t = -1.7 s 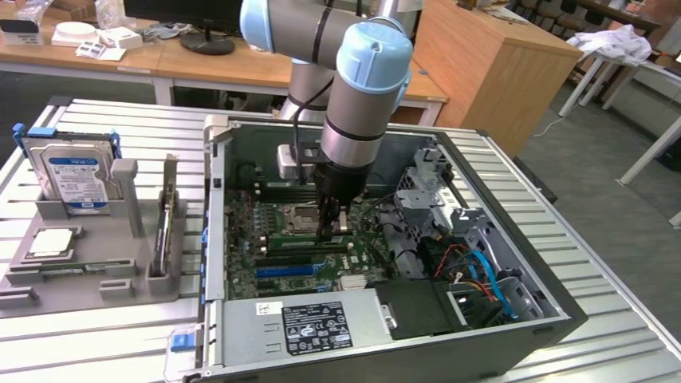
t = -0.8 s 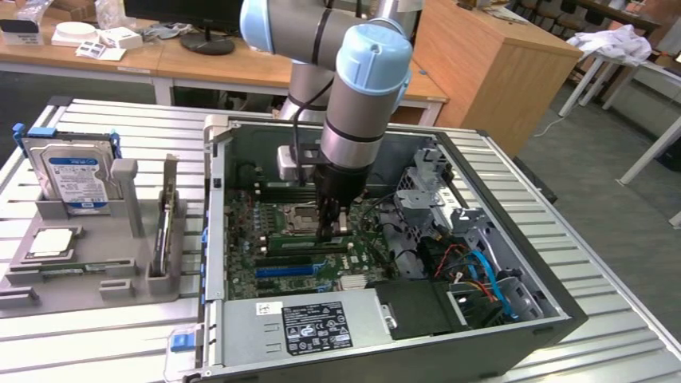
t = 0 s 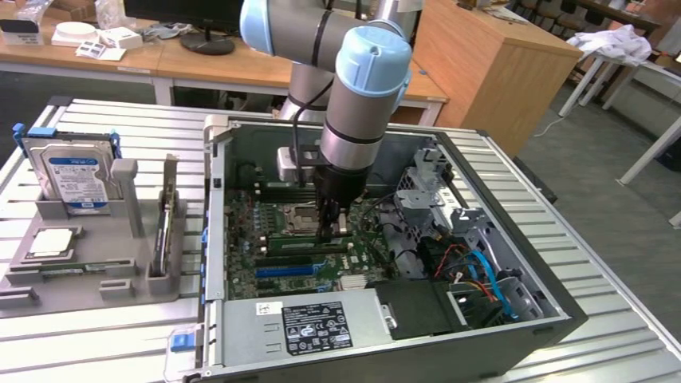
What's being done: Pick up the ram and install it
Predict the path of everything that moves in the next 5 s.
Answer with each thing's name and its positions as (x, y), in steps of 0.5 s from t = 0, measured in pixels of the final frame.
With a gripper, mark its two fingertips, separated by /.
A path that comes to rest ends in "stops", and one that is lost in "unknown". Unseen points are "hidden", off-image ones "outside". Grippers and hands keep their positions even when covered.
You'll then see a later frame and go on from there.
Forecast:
gripper: (322, 241)/(322, 242) (322, 241)/(322, 242) (321, 240)/(322, 244) (322, 237)/(323, 242) (324, 232)/(325, 236) (327, 224)/(328, 228) (329, 217)/(330, 221) (332, 210)/(333, 214) (334, 203)/(336, 207) (336, 197)/(338, 202) (337, 194)/(339, 199)

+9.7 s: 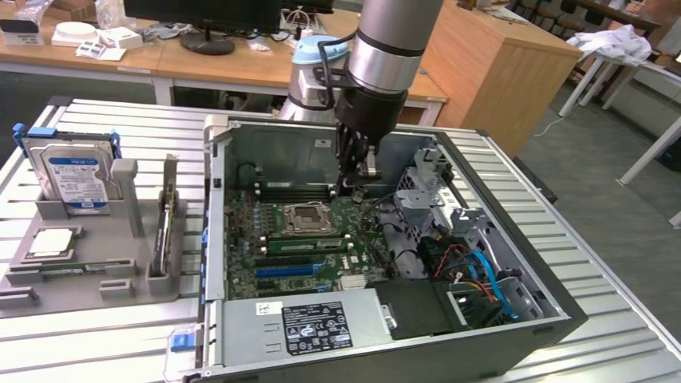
gripper: (343, 193)/(343, 194) (348, 194)/(348, 194) (352, 194)/(352, 194) (357, 194)/(357, 194) stops

